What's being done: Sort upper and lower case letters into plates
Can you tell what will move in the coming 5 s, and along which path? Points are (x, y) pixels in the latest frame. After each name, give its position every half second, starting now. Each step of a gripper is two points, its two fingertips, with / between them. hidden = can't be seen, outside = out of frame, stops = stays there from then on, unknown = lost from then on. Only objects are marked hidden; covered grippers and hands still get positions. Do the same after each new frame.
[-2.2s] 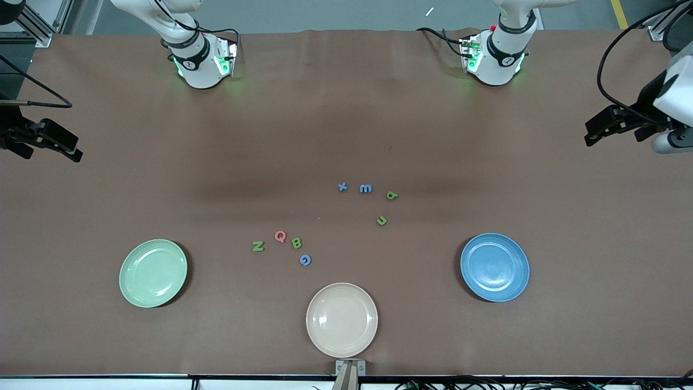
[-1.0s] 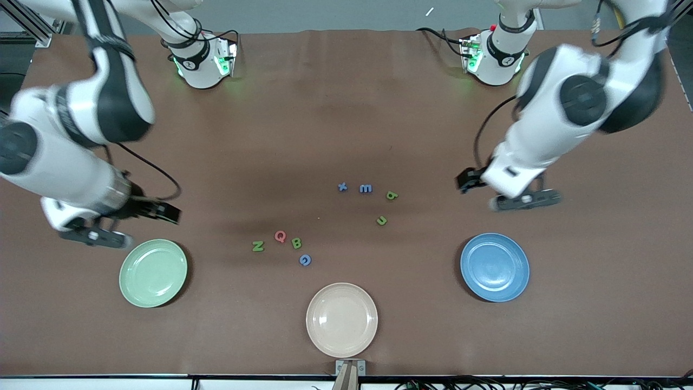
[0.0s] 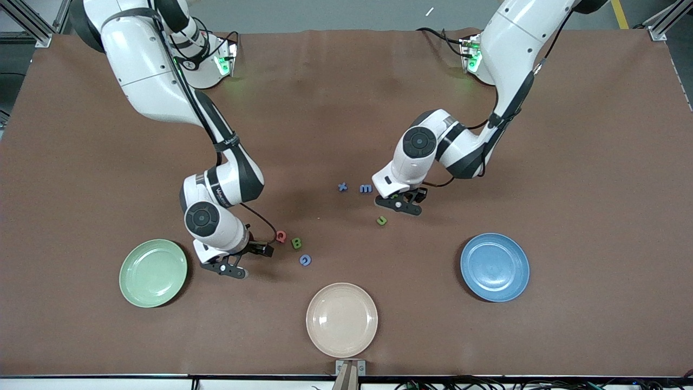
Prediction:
green letter N: hidden hidden hidden (251, 255) hidden hidden hidden hidden (148, 284) stops
robot's left gripper: (387, 196)/(407, 201) (381, 195)/(399, 201) (385, 196)/(395, 200) (406, 217)/(406, 217) (418, 210)/(420, 210) (399, 194)/(412, 186) (392, 184)/(402, 173) (393, 184)/(401, 172) (393, 184)/(400, 174) (394, 186)/(398, 179) (425, 222)/(429, 215)
robot's right gripper: (239, 246)/(266, 253) (246, 244)/(269, 250) (251, 243)/(267, 247) (252, 246)/(262, 248) (191, 271)/(203, 271) (132, 278)/(151, 277) (176, 268)/(202, 270) (247, 247)/(270, 254) (267, 233)/(288, 240) (271, 231)/(289, 237) (276, 233)/(286, 236)

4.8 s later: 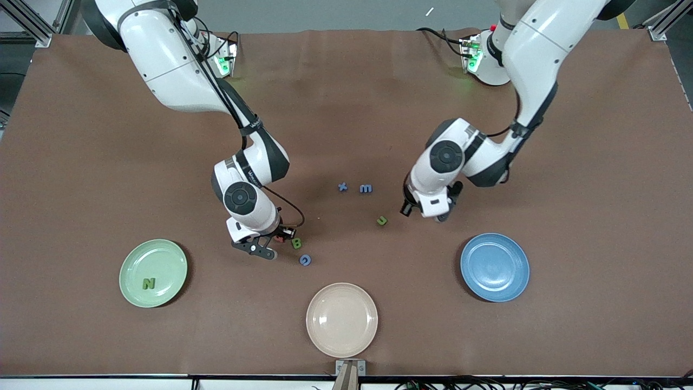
red letter Q: (279, 237) (263, 245) (175, 268) (164, 269) (155, 271) (155, 271) (155, 271) (155, 271) (155, 271) (155, 271) hidden
green letter u: (381, 221) (381, 221) (381, 221) hidden hidden hidden hidden hidden hidden hidden (484, 248)
robot's left gripper: (406, 208)/(410, 201) (484, 245)/(488, 238) (498, 254)/(511, 240) (398, 231)/(424, 218) (373, 224)/(393, 212) (375, 222)/(384, 216) (384, 228)/(391, 224) (451, 258)/(458, 252) (479, 252)/(489, 243) (431, 237)/(454, 218) (373, 214)/(387, 190)
robot's right gripper: (276, 233)/(286, 236) (265, 239)/(275, 242) (168, 265)/(180, 265) (135, 266)/(157, 264) (197, 257)/(223, 262) (268, 245)/(295, 247) (286, 242)/(311, 242) (286, 245)/(306, 243) (292, 246)/(300, 245) (244, 269)/(253, 268) (162, 285)/(171, 281)

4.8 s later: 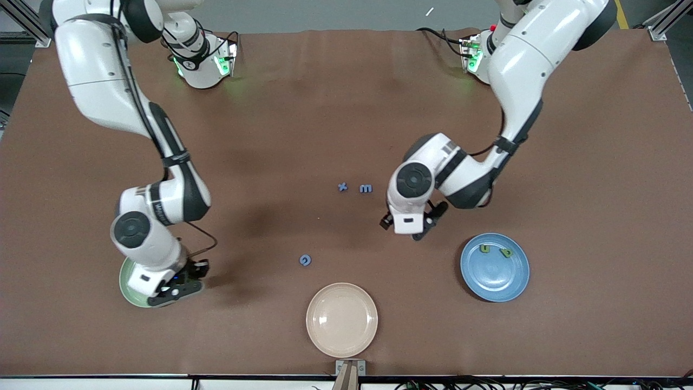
blue letter G: (305, 260) (305, 260) (305, 260) (305, 260) hidden hidden hidden hidden hidden (164, 274) (174, 278)
blue letter m: (366, 188) hidden hidden hidden hidden hidden hidden hidden (494, 248) stops
robot's left gripper: (391, 222)/(411, 200) (364, 204)/(372, 180) (362, 193)/(367, 174) (369, 196)/(371, 188) (430, 229)/(433, 221) (491, 242)/(496, 235) (471, 245)/(485, 227) (387, 211)/(411, 194) (339, 198)/(359, 188) (338, 197)/(353, 191) (332, 188)/(344, 183)
robot's right gripper: (192, 284)/(200, 281) (146, 285)/(162, 279) (174, 282)/(205, 274) (259, 257)/(287, 264) (286, 253)/(311, 266) (297, 252)/(319, 265) (301, 259)/(310, 264) (256, 260)/(266, 264) (167, 272)/(179, 273) (143, 272)/(161, 273) (106, 276)/(142, 278)

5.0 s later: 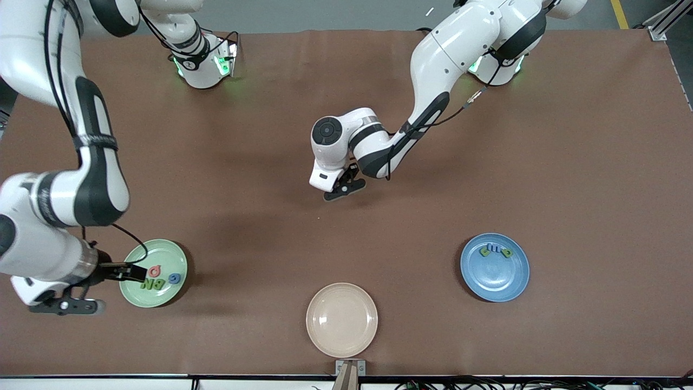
robot's left gripper: (332, 188)/(344, 183) (346, 190)/(346, 190) (365, 212)/(368, 210) (356, 212)/(371, 203) (354, 208)/(369, 200) (352, 203)/(366, 196) (352, 203)/(365, 197) (351, 203)/(364, 198) (354, 202)/(358, 200) (377, 210)/(379, 208) (463, 240)/(466, 238)
robot's right gripper: (106, 276)/(142, 278) (54, 255)/(98, 257) (17, 212)/(67, 216) (19, 167)/(67, 171) (29, 149)/(75, 153) (23, 147)/(69, 152) stops

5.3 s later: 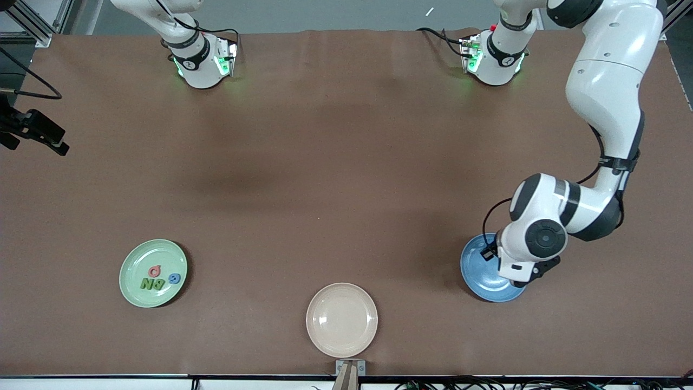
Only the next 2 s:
robot's left gripper: (492, 247)/(501, 242) (504, 259)/(532, 244) (557, 227)/(600, 214) (573, 175)/(617, 167) (571, 146)/(614, 141)

